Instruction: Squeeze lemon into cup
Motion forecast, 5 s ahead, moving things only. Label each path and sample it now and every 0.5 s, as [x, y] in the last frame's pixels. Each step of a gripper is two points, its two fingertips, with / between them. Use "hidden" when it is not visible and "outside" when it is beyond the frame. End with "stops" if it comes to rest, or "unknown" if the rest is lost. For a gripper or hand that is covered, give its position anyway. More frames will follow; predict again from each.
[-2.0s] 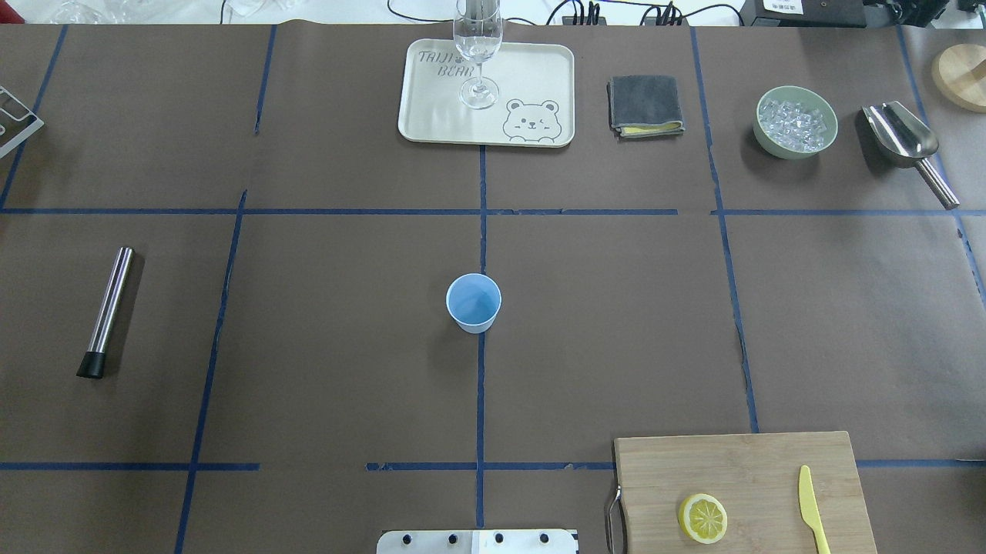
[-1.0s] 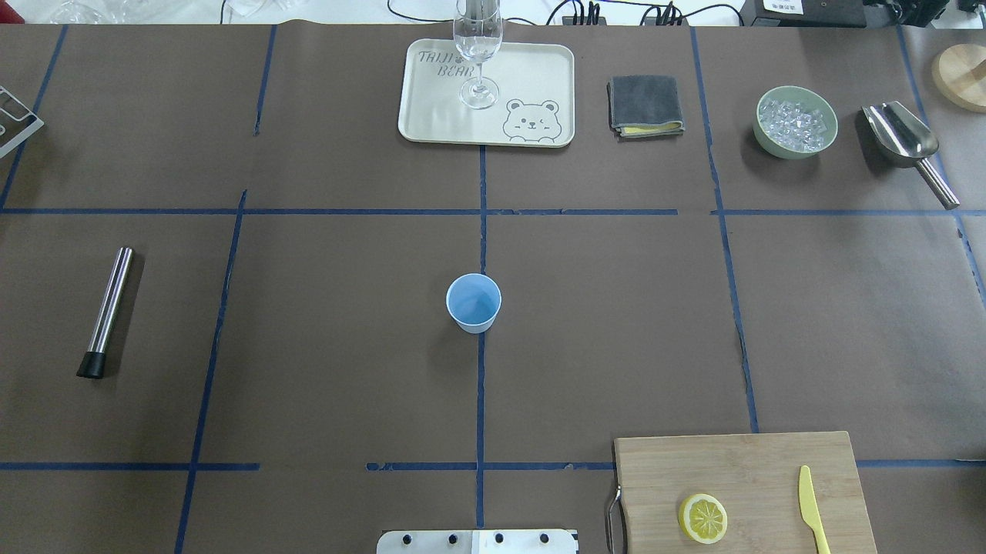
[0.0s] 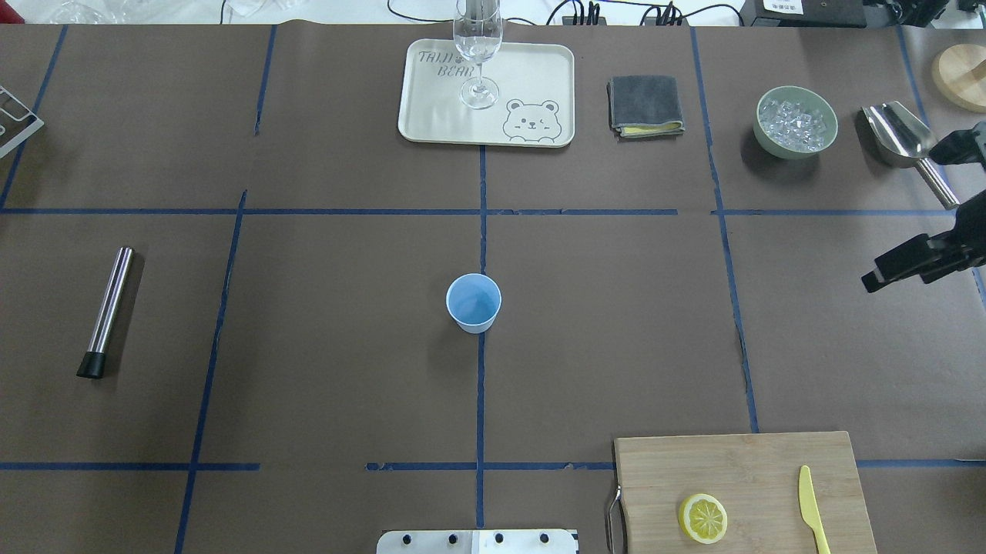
robot's right gripper: [879, 281]/[932, 271] [739, 383]/[793, 383] [693, 491]/[756, 494] [693, 509]/[757, 513] [676, 513]/[739, 516] [671, 510]/[732, 513] [678, 508]/[728, 510] [684, 505]/[719, 508] [689, 500]/[717, 502] [693, 497]/[722, 499] [690, 481]/[719, 484]

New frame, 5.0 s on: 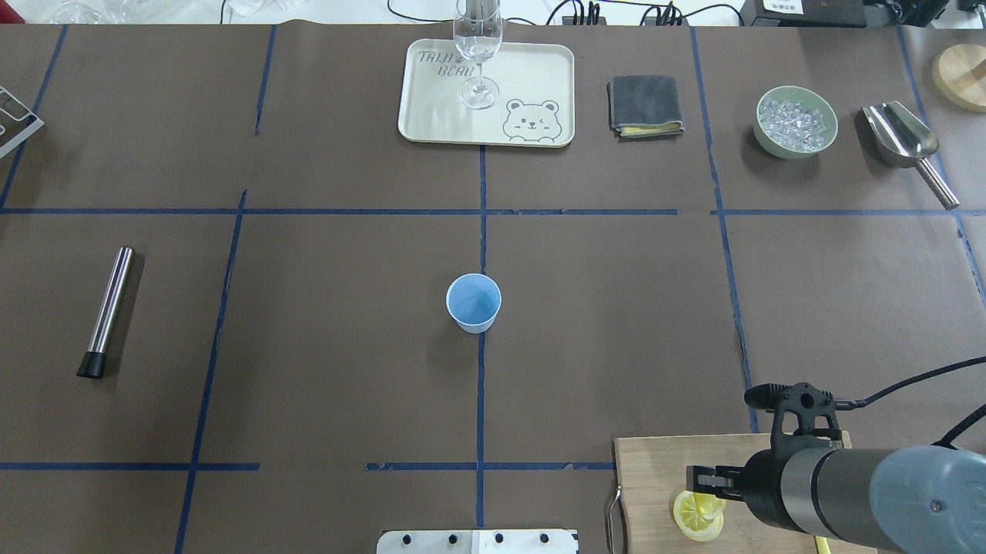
lemon slice: [707, 503] [669, 456] [587, 393] [498, 323] [474, 299] [468, 295] [472, 302] stops
robot's left gripper: outside outside outside outside outside outside outside outside outside/[7, 238] [49, 250]/[102, 253] [83, 261]/[133, 267]
robot's right gripper: [690, 481]/[719, 484] [633, 420]/[662, 426] [538, 350]/[569, 359] [485, 299]/[514, 311] [463, 279]/[491, 291] [459, 277]/[488, 290] [456, 276]/[501, 295] [461, 274]/[516, 298] [566, 257]/[624, 279] [654, 250]/[713, 264] [663, 253]/[722, 266]

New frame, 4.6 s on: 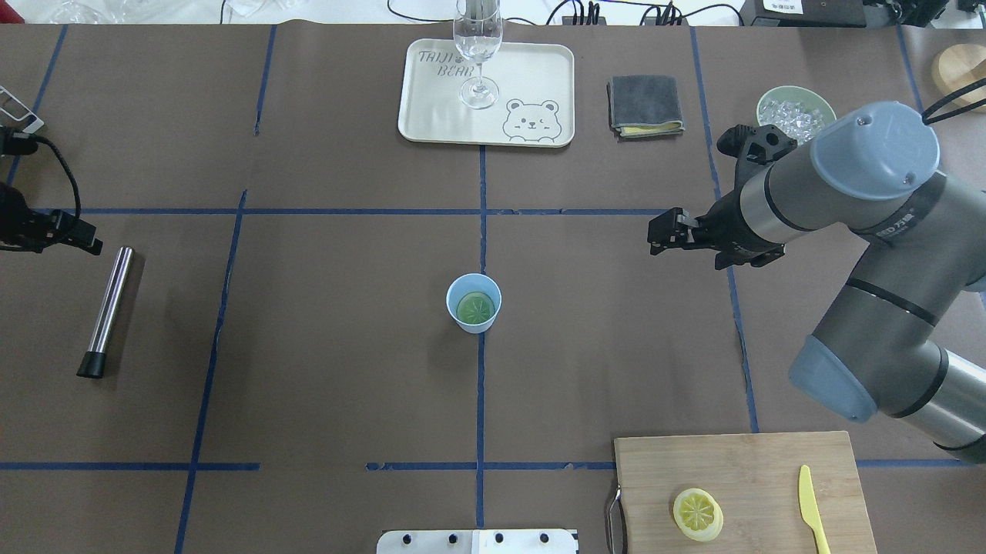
steel muddler with black tip: [106, 314] [106, 314] [106, 314] [106, 314] [102, 312] [139, 290] [225, 255] [294, 233] [328, 228] [405, 217] [434, 222]
robot's left gripper: [56, 253]/[109, 257] [86, 263]/[136, 268] [97, 270]/[142, 276] [98, 271]/[139, 276] [116, 273]/[132, 275] [150, 247]/[165, 250] [247, 208]/[261, 215] [315, 181]/[331, 186] [364, 163]/[381, 170] [428, 158]/[445, 167] [451, 168]/[470, 179]
robot's right gripper: [658, 251]/[717, 264] [664, 254]/[722, 266] [661, 255]/[720, 268] [660, 256]/[719, 269] [659, 256]/[718, 269] [658, 255]/[716, 268] [660, 256]/[719, 269] [660, 256]/[719, 269] [661, 256]/[719, 269] [675, 256]/[734, 269] [710, 248]/[769, 263]

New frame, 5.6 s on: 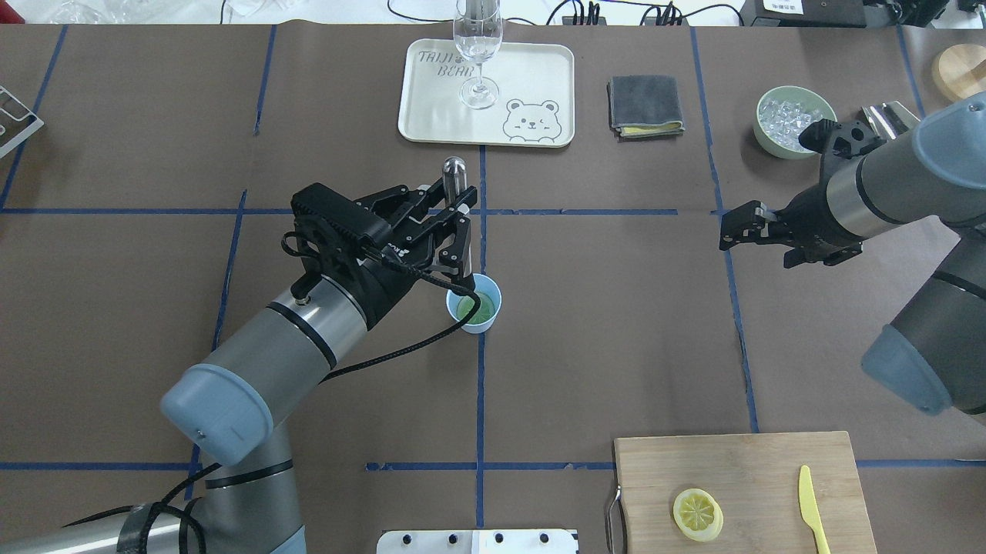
steel muddler with black tip: [459, 231] [468, 243] [473, 255] [478, 268] [479, 270] [479, 272] [483, 264] [491, 248] [485, 233] [445, 218] [406, 204]
robot's left gripper: [454, 181]/[474, 192] [462, 199]/[481, 209] [469, 213]/[488, 222] [476, 231]/[494, 240] [478, 236]/[496, 246] [477, 237]/[495, 247] [477, 237]/[495, 247] [494, 219]/[513, 230] [492, 173]/[515, 184] [461, 149]/[484, 160] [407, 153]/[426, 166]

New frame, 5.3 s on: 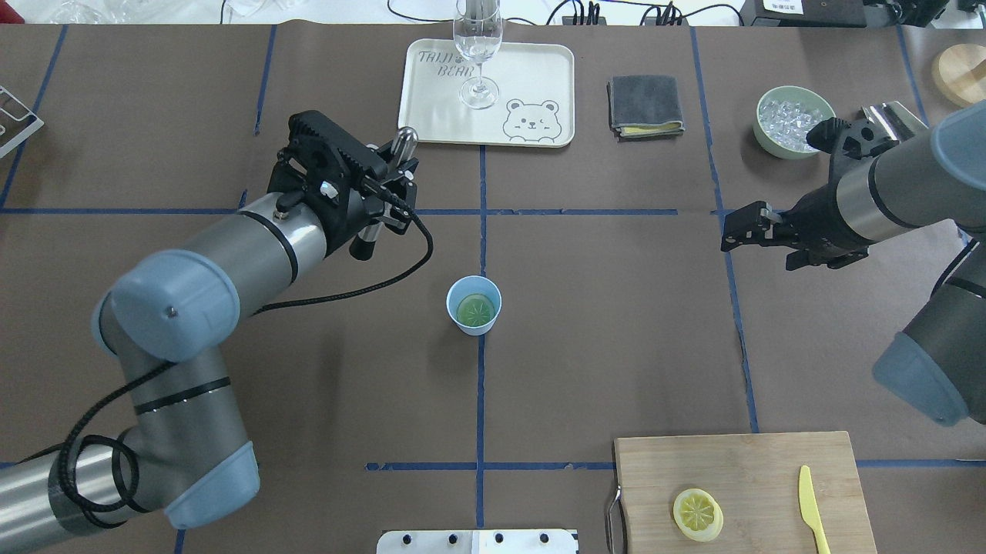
steel muddler with black tip: [384, 195] [228, 247] [165, 272] [118, 293] [95, 307] [96, 308] [101, 306] stops
robot's left gripper: [366, 150]/[383, 164] [248, 201]/[264, 212] [137, 230]/[155, 234] [109, 255]/[128, 257] [102, 269]/[120, 272] [106, 270]/[123, 272] [110, 269]/[128, 271] stops

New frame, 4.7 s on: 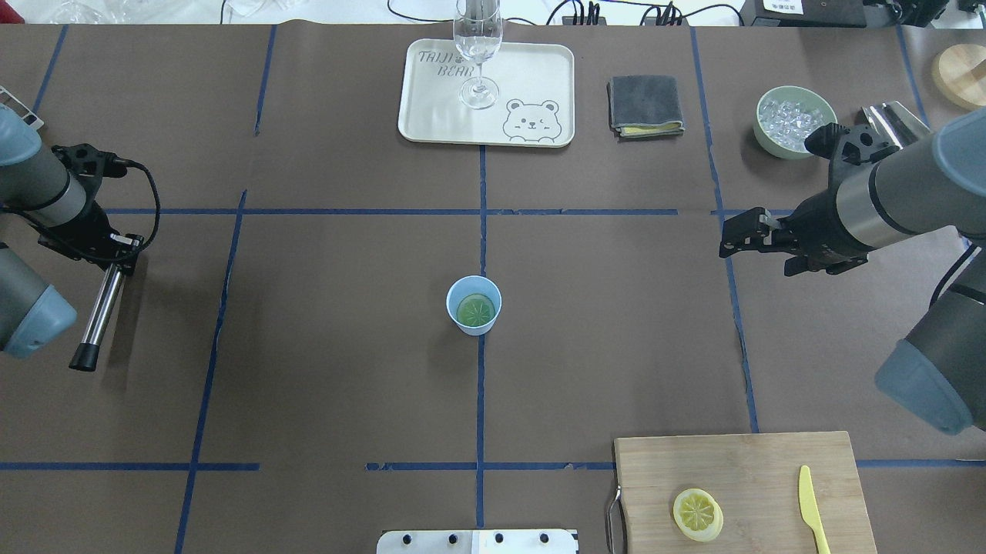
robot's left gripper: [112, 269]/[130, 271] [105, 267]/[137, 271] [85, 221]/[136, 225] outside/[40, 144] outside outside outside outside outside outside outside
robot's right gripper: [723, 252]/[783, 269] [722, 252]/[782, 268] [722, 250]/[782, 266] [761, 243]/[822, 259] [877, 252]/[938, 255] [984, 256]/outside outside outside outside outside outside

